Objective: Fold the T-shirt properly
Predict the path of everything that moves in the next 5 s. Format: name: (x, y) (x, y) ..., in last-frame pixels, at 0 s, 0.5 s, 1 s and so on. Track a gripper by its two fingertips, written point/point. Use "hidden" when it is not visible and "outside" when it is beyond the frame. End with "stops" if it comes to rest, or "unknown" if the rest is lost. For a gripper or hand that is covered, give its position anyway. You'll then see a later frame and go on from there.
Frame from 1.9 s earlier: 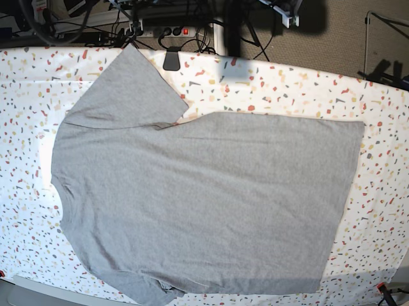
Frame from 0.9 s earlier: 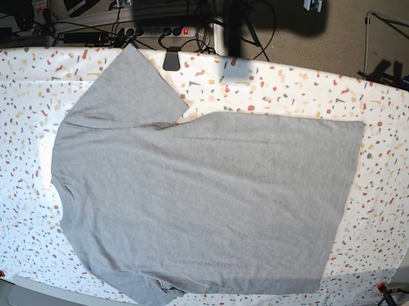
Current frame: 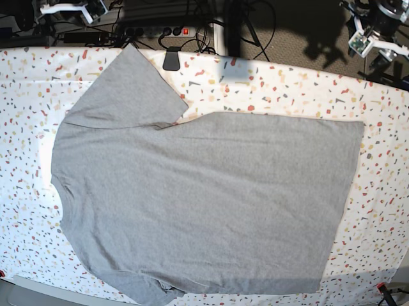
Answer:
grey T-shirt: (196, 190) (195, 190) (195, 191) (195, 191) (195, 191) (195, 191) (195, 191) (195, 191) (195, 191) (196, 184) (198, 171)
robot's left gripper: (368, 67)/(354, 55) (363, 126)/(350, 111) (353, 138)/(344, 123) (346, 121)/(345, 120) (344, 114)/(344, 113) (344, 114)/(344, 113) (346, 113)/(345, 112) (346, 113)/(345, 112) (346, 113)/(345, 112) (344, 109)/(344, 109) (354, 98)/(353, 97)
robot's right gripper: (104, 22)/(95, 29) (98, 43)/(89, 51) (84, 50)/(75, 57) (82, 69)/(73, 76) (95, 91)/(82, 104) (84, 81)/(78, 99) (88, 78)/(83, 95) (102, 77)/(100, 93) (101, 73)/(101, 88) (111, 87)/(110, 88) (93, 64)/(92, 65)

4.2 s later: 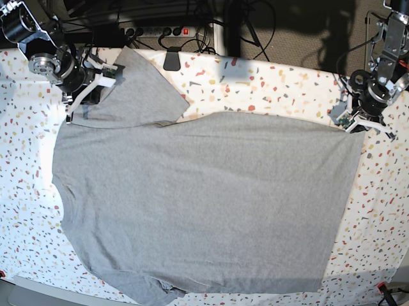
grey T-shirt: (196, 191) (197, 179) (198, 166) (198, 160) (195, 169) (196, 185) (199, 192) stops
robot's left gripper: (346, 113)/(346, 112) (349, 102)/(348, 101) (363, 91)/(362, 90) (367, 89)/(366, 88) (364, 128)/(363, 127) (371, 151)/(370, 150) (366, 158)/(365, 158) (354, 159)/(353, 159) (368, 169)/(355, 162) (370, 156)/(358, 146) (354, 127)/(345, 114)
robot's right gripper: (102, 77)/(102, 79) (108, 80)/(107, 81) (88, 56)/(87, 57) (82, 50)/(82, 51) (81, 105)/(80, 106) (91, 137)/(90, 138) (83, 167)/(82, 168) (84, 167)/(84, 168) (84, 171)/(71, 178) (81, 163)/(68, 172) (86, 151)/(72, 161)

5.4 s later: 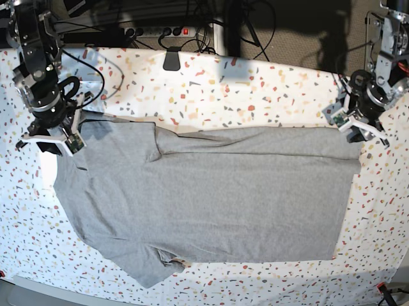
grey T-shirt: (199, 194) (199, 194) (199, 194) (199, 194) (199, 194) (199, 193) (200, 175) (198, 152) (199, 145) stops
robot's left gripper: (351, 139)/(343, 127) (349, 124)/(348, 124) (346, 124)/(346, 123) (346, 123)/(346, 123) (346, 124)/(346, 123) (344, 124)/(344, 124) (352, 111)/(352, 111) (357, 94)/(357, 93) (363, 87)/(359, 82) (402, 122)/(388, 110) (385, 179)/(370, 173)
robot's right gripper: (83, 145)/(70, 156) (81, 145)/(67, 157) (71, 100)/(61, 113) (73, 101)/(63, 113) (78, 108)/(70, 120) (68, 122)/(68, 123) (59, 106)/(58, 108) (56, 63)/(55, 64) (58, 60)/(52, 65) (63, 82)/(53, 90) (74, 127)/(63, 131)

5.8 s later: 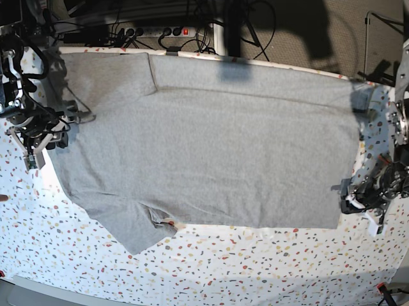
robot's left gripper: (356, 208)/(343, 209) (353, 200)/(339, 200) (334, 194)/(331, 194) (332, 201)/(331, 201) (338, 202)/(327, 201) (347, 206)/(336, 206) (345, 199)/(334, 200) (325, 192)/(324, 192) (323, 194)/(322, 194) (321, 194)/(320, 193) (319, 195)/(318, 195)
robot's right gripper: (71, 152)/(61, 154) (71, 148)/(61, 150) (71, 148)/(61, 150) (68, 151)/(57, 154) (50, 167)/(40, 168) (49, 165)/(39, 166) (49, 164)/(40, 165) (49, 164)/(39, 165) (49, 170)/(39, 171) (66, 195)/(56, 195) (74, 201)/(64, 202)

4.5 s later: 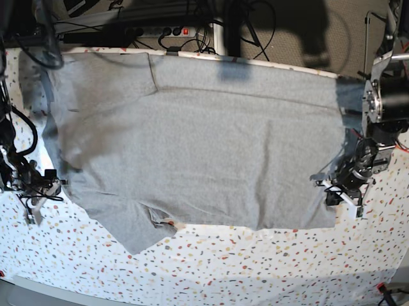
grey T-shirt: (197, 145) (197, 145) (197, 145) (197, 145) (195, 150) (193, 155) (194, 155) (195, 155) (196, 154) (198, 154) (197, 149)
robot's left gripper: (321, 194)/(320, 193) (319, 195)/(318, 195) (319, 195)/(318, 195) (319, 195)/(318, 195) (318, 216)/(317, 216) (316, 224)/(316, 224) (327, 201)/(326, 201) (327, 206)/(326, 206) (325, 216)/(324, 216) (331, 219)/(330, 220) (337, 209)/(336, 209)
robot's right gripper: (66, 195)/(56, 195) (74, 201)/(64, 202) (76, 189)/(67, 190) (74, 192)/(73, 193) (77, 214)/(76, 214) (73, 216)/(72, 216) (74, 198)/(73, 198) (79, 208)/(78, 209) (72, 201)/(71, 201) stops

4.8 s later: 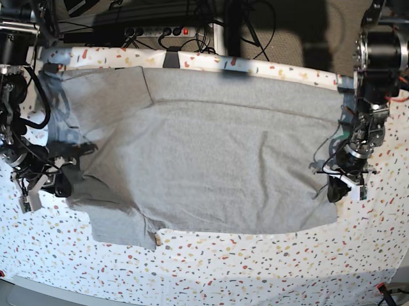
grey T-shirt: (197, 154) (197, 143) (196, 132) (194, 122) (190, 112) (190, 114) (190, 114) (190, 114) (190, 114) (192, 114) (193, 111)
robot's left gripper: (330, 200)/(329, 200) (353, 207)/(352, 207) (362, 188)/(361, 188) (366, 163)/(365, 163) (363, 137)/(362, 137) (371, 126)/(353, 122) (379, 133)/(360, 130) stops
robot's right gripper: (73, 200)/(72, 201) (75, 201)/(74, 201) (60, 188)/(58, 189) (47, 167)/(46, 168) (36, 138)/(35, 138) (66, 132)/(45, 142) (102, 169)/(83, 177) (114, 159)/(96, 166) (109, 163)/(109, 164) (129, 178)/(129, 179) (160, 107)/(159, 108)

